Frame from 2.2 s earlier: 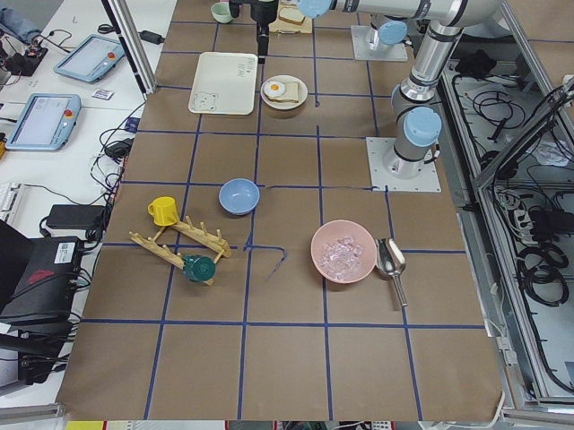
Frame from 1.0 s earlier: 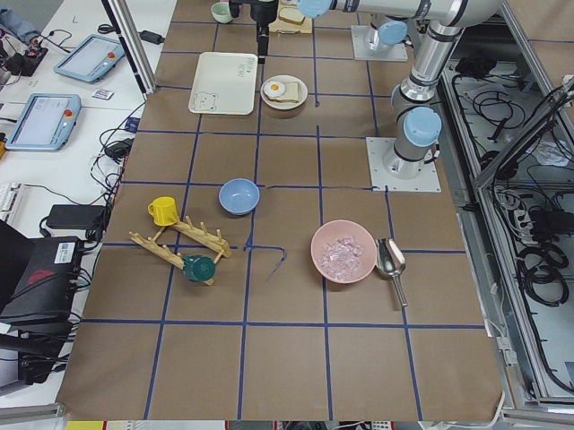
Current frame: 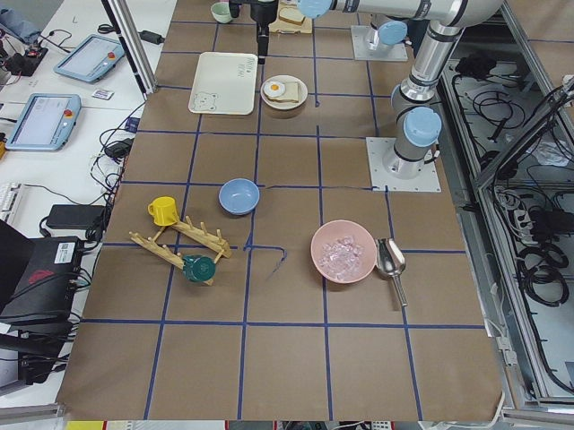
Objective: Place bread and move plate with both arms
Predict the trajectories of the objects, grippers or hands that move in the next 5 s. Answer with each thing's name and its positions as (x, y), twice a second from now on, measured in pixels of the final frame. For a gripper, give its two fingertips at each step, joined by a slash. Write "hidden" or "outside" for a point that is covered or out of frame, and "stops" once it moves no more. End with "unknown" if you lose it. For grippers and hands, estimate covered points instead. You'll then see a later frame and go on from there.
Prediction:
robot's right gripper: outside outside outside outside outside (271, 5)/outside (274, 14)/(282, 4) (276, 19)/(283, 10) (278, 19)/(285, 10) (281, 20)/(286, 14) (283, 18)/(285, 15)

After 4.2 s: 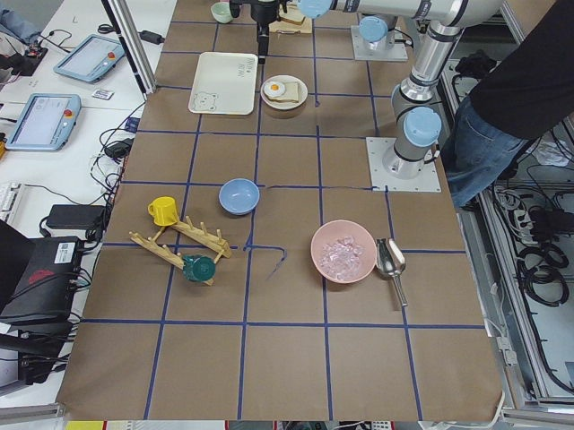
bread slice with brown crust: (291, 15) (292, 14) (292, 13) (291, 12) (288, 9) (284, 7) (286, 32) (288, 53) (289, 69) (286, 78) (282, 85)
robot's right gripper: (279, 20)/(286, 12) (283, 19)/(285, 16) (283, 17)/(285, 15) (283, 11)/(283, 10) outside outside (272, 18)/(272, 18) (280, 47)/(280, 46) (281, 65)/(281, 64) (280, 72)/(280, 72) (276, 78)/(277, 76)

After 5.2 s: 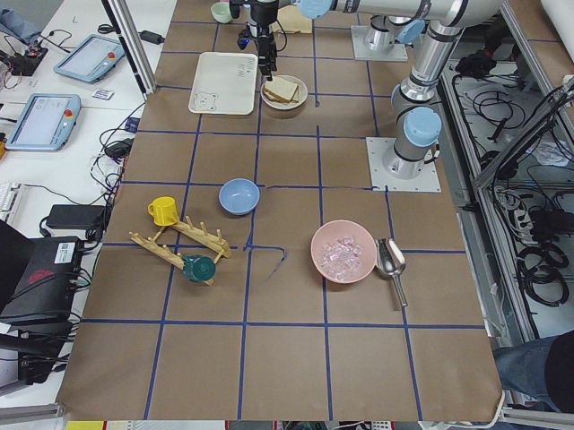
robot's left gripper: (262, 65)/(261, 46) (262, 65)/(261, 47) (267, 68)/(266, 49) (272, 71)/(270, 54) (276, 91)/(274, 74) (284, 106)/(282, 90) (286, 114)/(285, 98) (284, 118)/(284, 101) (284, 120)/(283, 104) (287, 116)/(285, 102) (287, 112)/(286, 107)
robot's right gripper: (272, 81)/(276, 73) (260, 59)/(265, 46) (255, 8)/outside outside outside outside outside stops

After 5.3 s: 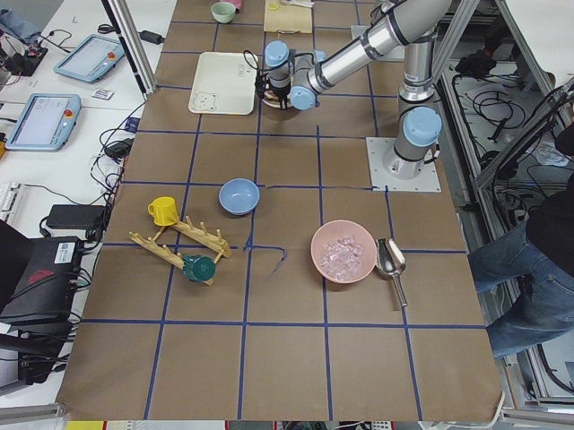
bread slice with brown crust: hidden (272, 80) (262, 74) (246, 65) (229, 68) (225, 71) (224, 74) stops
round cream plate: (283, 90) (277, 86) (265, 79) (249, 70) (231, 73) (226, 76) (225, 78) stops
pale bread slice: hidden (274, 84) (265, 79) (249, 70) (231, 73) (226, 76) (225, 78) stops
robot's left gripper: (285, 109)/(285, 108) (282, 106)/(282, 105) (276, 99)/(276, 98) (256, 87)/(256, 87) (230, 89)/(230, 88) (223, 95)/(223, 94) (225, 95)/(224, 94) (228, 97)/(228, 96) (226, 97)/(225, 89) (227, 83)/(226, 67) (242, 63)/(245, 45)

